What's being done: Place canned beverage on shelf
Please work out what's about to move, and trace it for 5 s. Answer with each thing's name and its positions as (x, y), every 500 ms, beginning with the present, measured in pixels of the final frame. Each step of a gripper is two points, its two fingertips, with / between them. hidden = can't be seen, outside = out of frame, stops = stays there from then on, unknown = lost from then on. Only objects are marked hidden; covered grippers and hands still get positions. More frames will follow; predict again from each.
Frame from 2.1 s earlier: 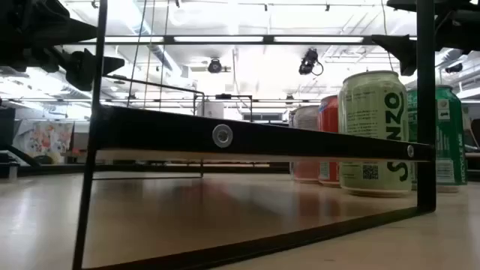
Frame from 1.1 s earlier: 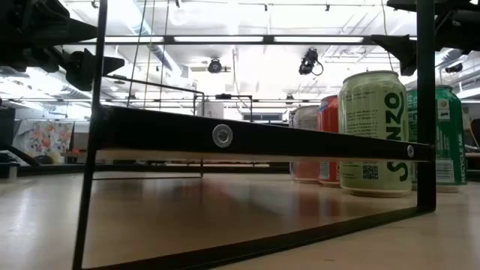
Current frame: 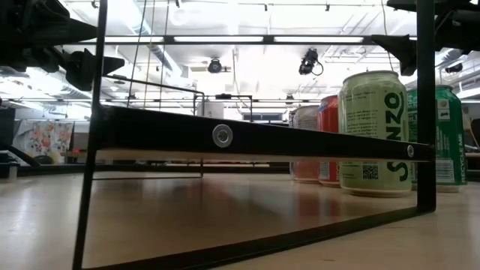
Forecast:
robot's left gripper: (124, 62)/(99, 33) (124, 62)/(99, 33) (124, 62)/(99, 33) (124, 62)/(99, 33) (124, 60)/(100, 30) (121, 21)/outside (116, 11)/outside (124, 13)/outside (167, 28)/(168, 1) (212, 45)/(217, 25) (246, 58)/(257, 43)
robot's right gripper: (385, 6)/(369, 39) (385, 6)/(369, 39) (385, 6)/(370, 39) (385, 6)/(369, 39) (387, 1)/(370, 34) (385, 0)/(370, 34) (385, 1)/(370, 33) (385, 2)/(370, 33) (362, 31)/(357, 55) (350, 53)/(349, 70) (352, 50)/(351, 67)

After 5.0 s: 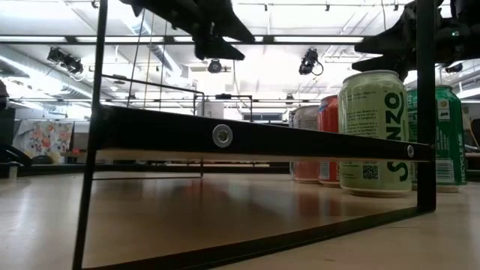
slim blue and silver can: (301, 146) (301, 146) (301, 146) (301, 146) (301, 146) (301, 146) (301, 146) (301, 146) (285, 126) (264, 103) (243, 79)
robot's left gripper: (246, 58)/(257, 43) (271, 80)/(285, 68) (281, 71)/(296, 58) (295, 76)/(312, 67) (307, 99)/(320, 89) (305, 112)/(319, 105) (300, 123)/(313, 117) (302, 122)/(310, 118) (291, 89)/(298, 84) (265, 53)/(272, 46) (247, 60)/(255, 52)

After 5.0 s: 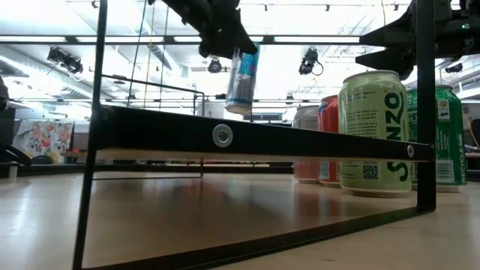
slim blue and silver can: (243, 79) (216, 81) (187, 82) (152, 85) (124, 93) (117, 99) (115, 99) (120, 101) (126, 103) stops
robot's left gripper: (247, 60)/(255, 52) (232, 69)/(239, 64) (186, 63)/(195, 53) (154, 65)/(164, 55) (132, 59)/(141, 49) (123, 69)/(133, 64) (118, 72)/(128, 67) (163, 63)/(171, 55) (154, 79)/(161, 73) (138, 81)/(145, 73) (132, 87)/(141, 78)
robot's right gripper: (357, 43)/(354, 61) (356, 44)/(354, 62) (353, 42)/(352, 61) (353, 25)/(352, 42) (357, 15)/(351, 32) (358, 12)/(351, 30) (358, 12)/(351, 29) stops

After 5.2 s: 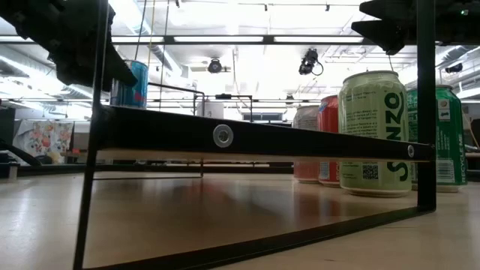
robot's left gripper: (129, 92)/(139, 81) (134, 83)/(142, 73) (144, 54)/(151, 44) (184, 63)/(189, 50) (216, 80)/(222, 64) (261, 87)/(268, 77) (290, 84)/(300, 73) (318, 94)/(332, 83) (319, 115)/(334, 106) (313, 123)/(327, 118) (312, 119)/(322, 115)
robot's right gripper: (358, 9)/(351, 26) (358, 9)/(351, 26) (358, 9)/(351, 26) (358, 9)/(351, 26) (358, 9)/(351, 26) (358, 12)/(350, 28) (356, 20)/(349, 35) stops

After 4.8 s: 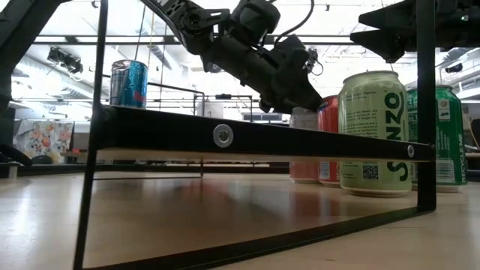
white and pink can: (309, 144) (298, 144) (288, 132) (272, 116) (243, 104) (214, 104) (201, 100) (195, 95) (197, 99) (192, 108) (190, 114)
robot's left gripper: (314, 123)/(325, 119) (305, 116)/(315, 111) (297, 105)/(306, 100) (285, 90)/(293, 82) (262, 84)/(268, 72) (236, 87)/(241, 79) (222, 86)/(228, 81) (220, 71)/(226, 69) (213, 70)/(219, 66) (205, 80)/(214, 74) (198, 91)/(208, 85)
robot's right gripper: (357, 20)/(349, 37) (357, 20)/(349, 37) (357, 21)/(349, 38) (357, 20)/(349, 37) (357, 18)/(349, 36) (358, 16)/(349, 34) (358, 16)/(349, 34) (359, 13)/(349, 32) stops

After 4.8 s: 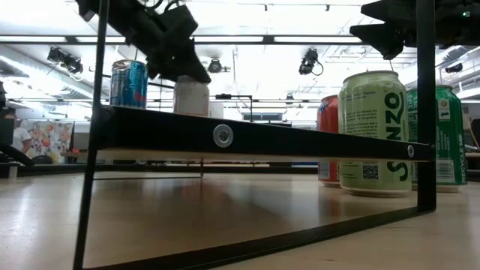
white and pink can: (191, 113) (189, 116) (188, 119) (188, 119) (188, 119) (186, 119) (183, 119) stops
robot's left gripper: (201, 86)/(211, 81) (197, 92)/(209, 85) (202, 84)/(212, 78) (203, 70)/(208, 61) (207, 86)/(208, 80) (203, 96)/(203, 89) (195, 98)/(197, 90) (187, 99)/(198, 89) (187, 99)/(204, 91) (203, 84)/(200, 77) (204, 83)/(194, 75)

